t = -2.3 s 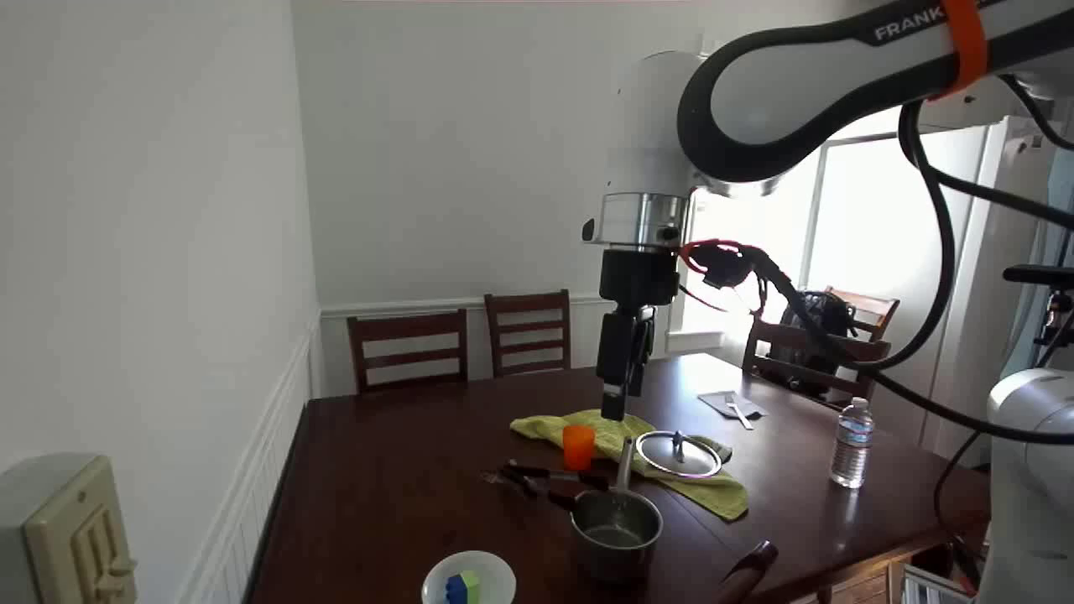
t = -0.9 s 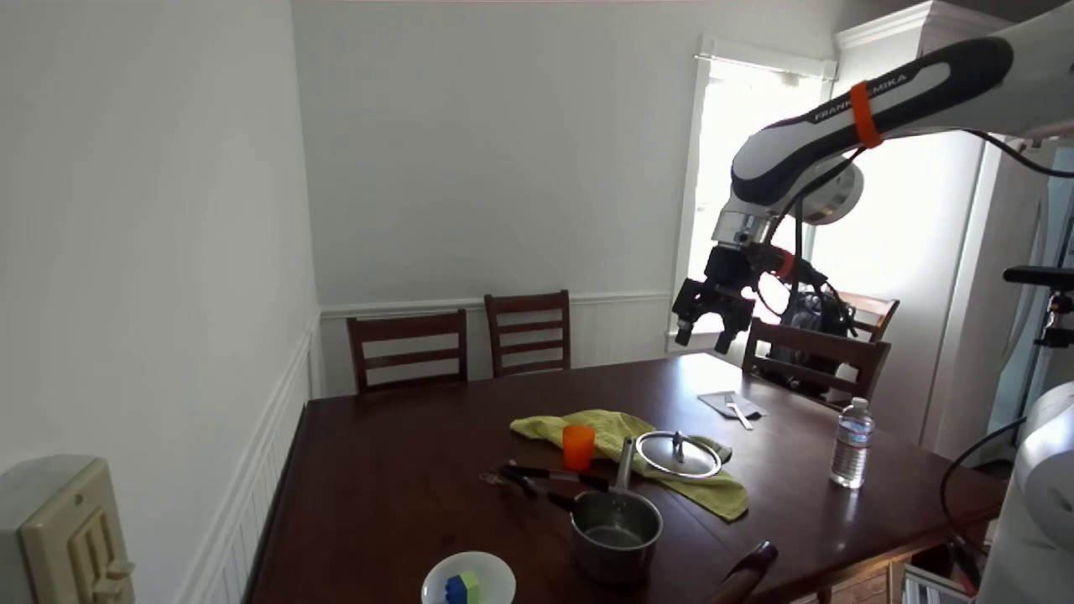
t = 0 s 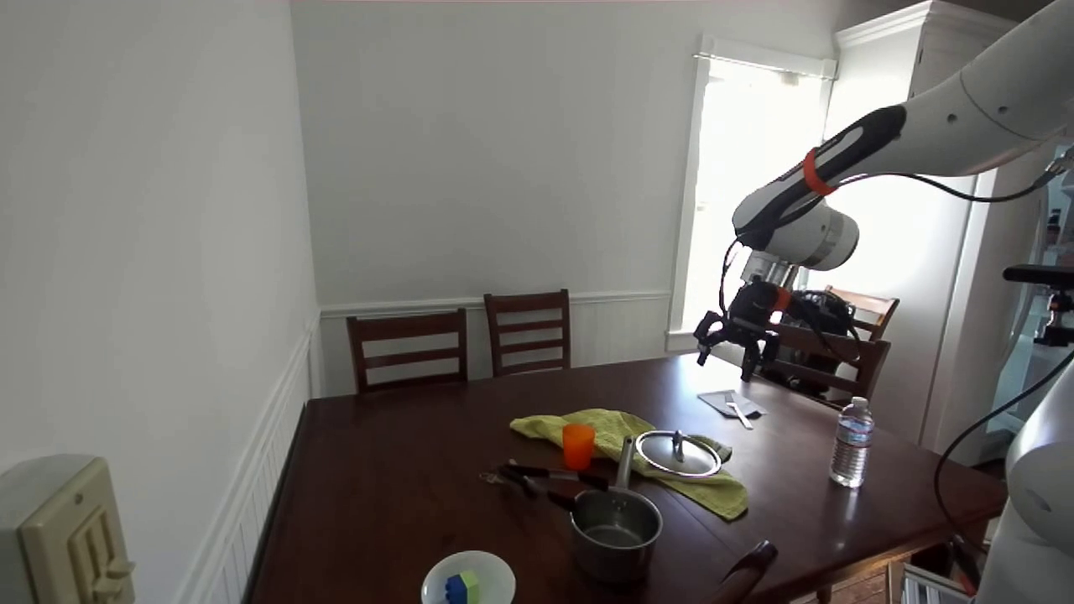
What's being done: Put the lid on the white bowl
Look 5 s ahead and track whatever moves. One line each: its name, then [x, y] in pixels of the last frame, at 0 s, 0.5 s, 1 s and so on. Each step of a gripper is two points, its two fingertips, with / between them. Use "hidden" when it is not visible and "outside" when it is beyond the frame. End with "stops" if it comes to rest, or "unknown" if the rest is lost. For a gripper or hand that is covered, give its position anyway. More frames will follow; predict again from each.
gripper: [744, 381]/[703, 367] [739, 385]/[699, 371] [720, 402]/[681, 392] [711, 413]/[672, 403] [705, 437]/[667, 432] [718, 440]/[680, 444] [701, 436]/[665, 440] [688, 452]/[654, 448] [702, 446]/[674, 440] [703, 433]/[670, 426] [698, 436]/[677, 432]

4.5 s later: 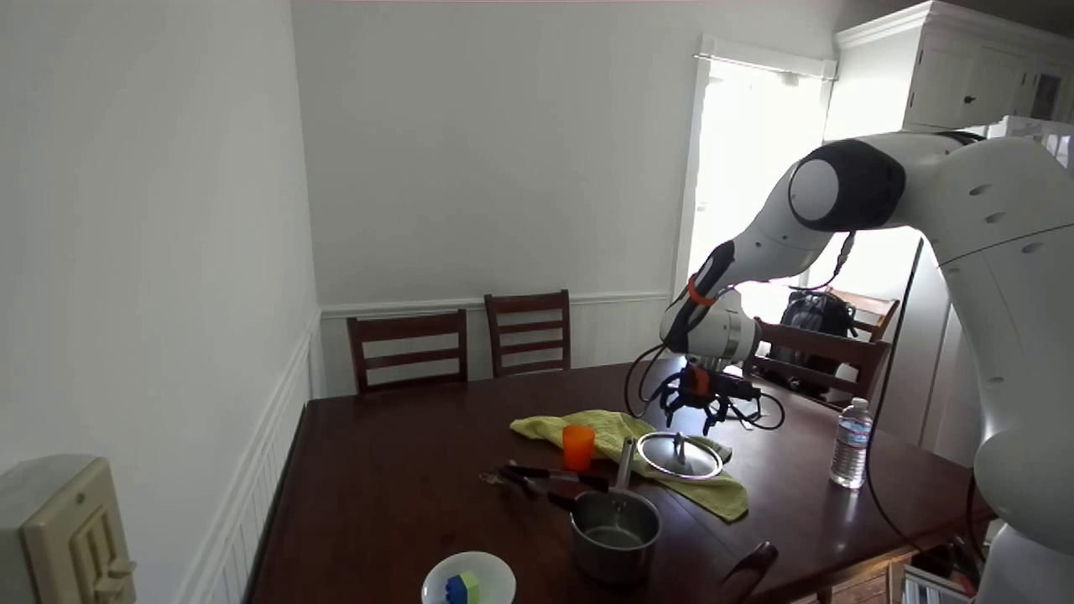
silver pot lid: [678, 455] [678, 455] [678, 455] [677, 446] [676, 421] [675, 396] [644, 387] [590, 392] [498, 418] [481, 449] [451, 511]
gripper: [703, 432]/[669, 425] [698, 436]/[678, 432] [695, 440]/[675, 436] [682, 444]/[676, 443] [693, 427]/[686, 426] [678, 380]/[671, 380] [673, 380]/[666, 380] [586, 369]/[579, 370] [500, 398]/[493, 400] [490, 418]/[484, 422] [444, 487]/[437, 492]

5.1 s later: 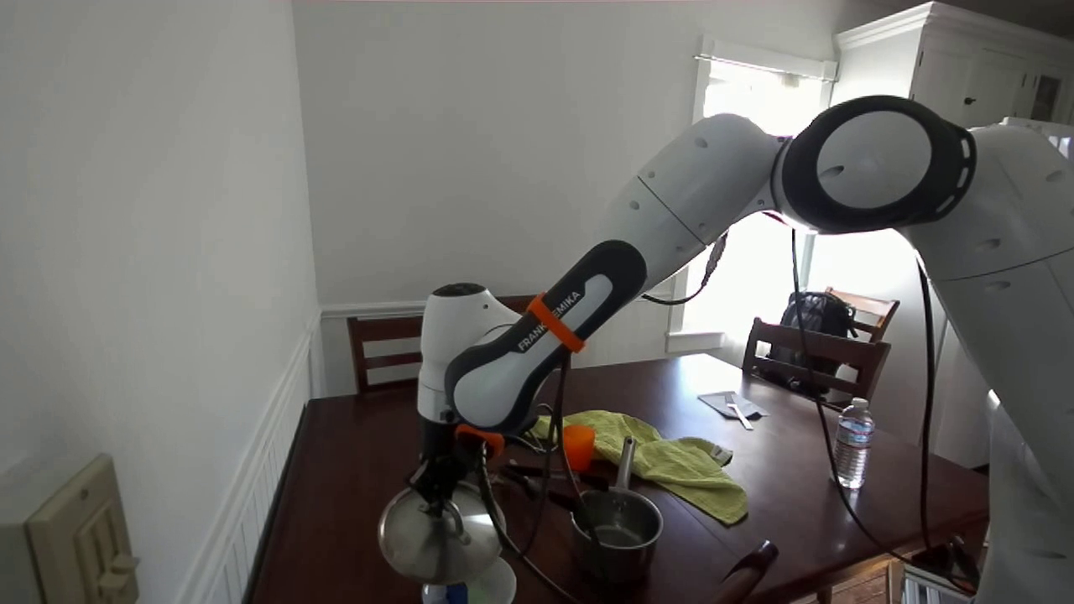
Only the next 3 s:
silver pot lid: [441, 532] [478, 526] [487, 537] [471, 559] [463, 570] [468, 578] [468, 584]
gripper: [442, 505]/[436, 510] [473, 497]/[467, 503] [487, 510]/[481, 516] [467, 533]/[462, 540] [458, 546]/[453, 553] [462, 554]/[458, 561] [465, 550]/[454, 570]

